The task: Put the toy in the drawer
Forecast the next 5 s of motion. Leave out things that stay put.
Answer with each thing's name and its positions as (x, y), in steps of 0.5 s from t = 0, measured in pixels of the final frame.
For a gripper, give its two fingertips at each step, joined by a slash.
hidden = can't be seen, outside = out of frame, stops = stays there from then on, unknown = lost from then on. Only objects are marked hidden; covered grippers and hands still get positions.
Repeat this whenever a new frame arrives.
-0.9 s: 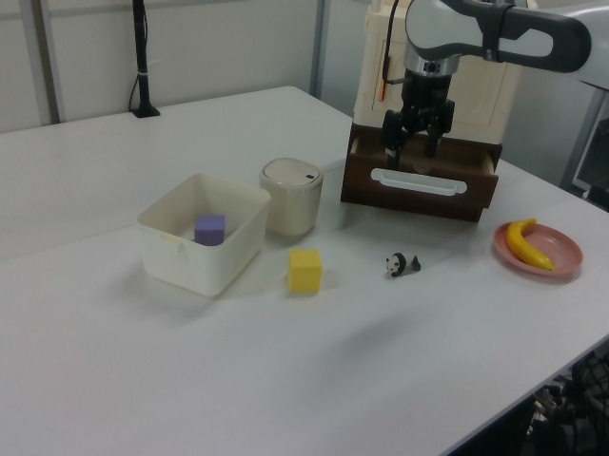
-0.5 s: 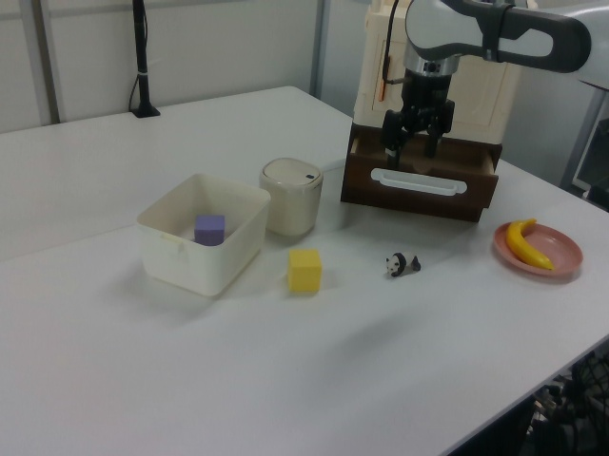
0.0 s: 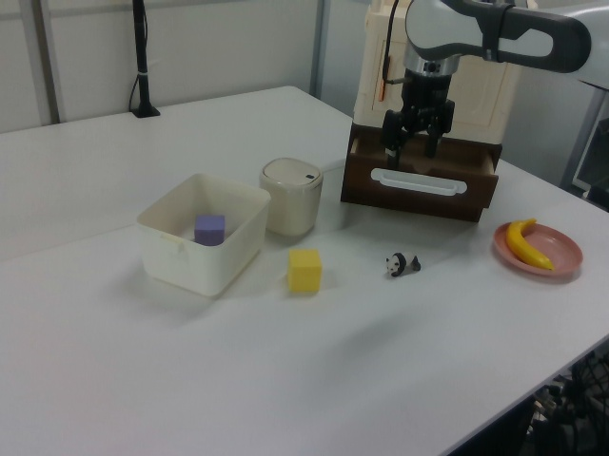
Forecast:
black and white panda toy: (402, 265) (402, 265) (402, 265) (402, 265) (402, 265) (402, 265) (402, 265) (402, 265) (399, 264) (388, 244) (384, 196)
gripper: (427, 157)/(393, 167) (427, 157)/(394, 168) (424, 155)/(405, 172) (421, 165)/(416, 184) (411, 203)/(411, 227) (404, 243)/(406, 269) (405, 247)/(415, 273) (408, 253)/(413, 266) (405, 252)/(409, 262) (401, 241)/(404, 251) (394, 190)/(393, 200)

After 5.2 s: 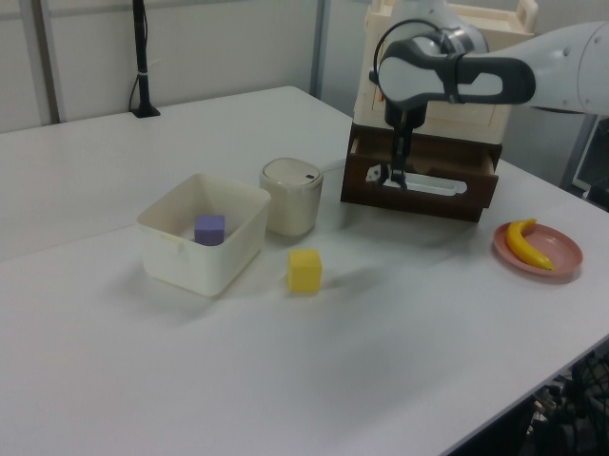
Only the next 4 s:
black and white panda toy: (385, 176) (424, 138) (437, 136) (434, 159) (434, 173) stops
gripper: (398, 171)/(397, 181) (441, 131)/(437, 141) (453, 132)/(448, 142) (448, 153)/(443, 164) (444, 136)/(435, 155) (407, 138)/(389, 155) (404, 149)/(374, 162) (422, 145)/(387, 157) (423, 151)/(387, 161)

